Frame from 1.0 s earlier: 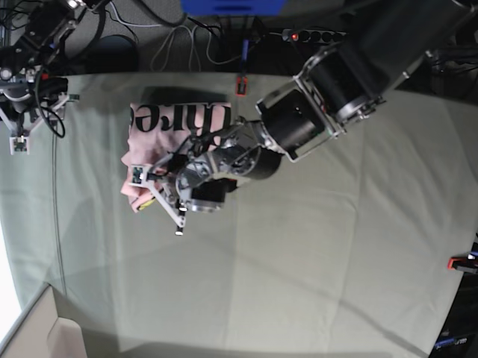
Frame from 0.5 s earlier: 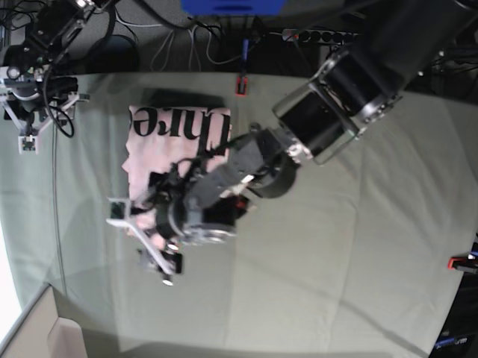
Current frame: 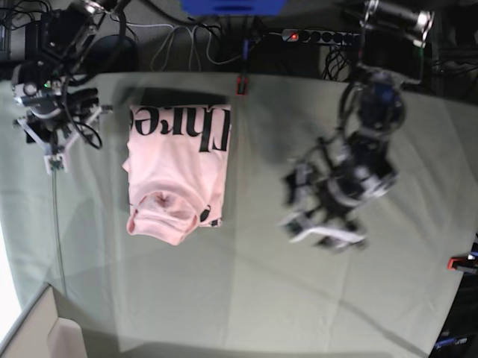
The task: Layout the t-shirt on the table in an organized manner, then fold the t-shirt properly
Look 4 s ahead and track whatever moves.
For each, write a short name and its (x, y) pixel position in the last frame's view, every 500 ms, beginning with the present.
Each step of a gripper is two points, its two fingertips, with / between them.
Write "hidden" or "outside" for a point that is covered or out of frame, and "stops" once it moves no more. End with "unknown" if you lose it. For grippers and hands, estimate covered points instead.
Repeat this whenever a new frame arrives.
robot's left gripper: (309, 240)/(287, 208) (450, 174)/(418, 161) (464, 151)/(433, 142) (464, 148)/(433, 139) (460, 154)/(428, 145) (417, 113)/(417, 113) (386, 54)/(386, 54) (328, 25)/(328, 25) (331, 36)/(331, 36)
robot's right gripper: (87, 134)/(59, 137) (151, 196)/(142, 200) (178, 212)/(177, 212) (211, 200)/(210, 200) (182, 226)/(181, 227) (87, 139)/(86, 139) (103, 37)/(102, 37) (177, 8)/(176, 8) (127, 4)/(126, 4)

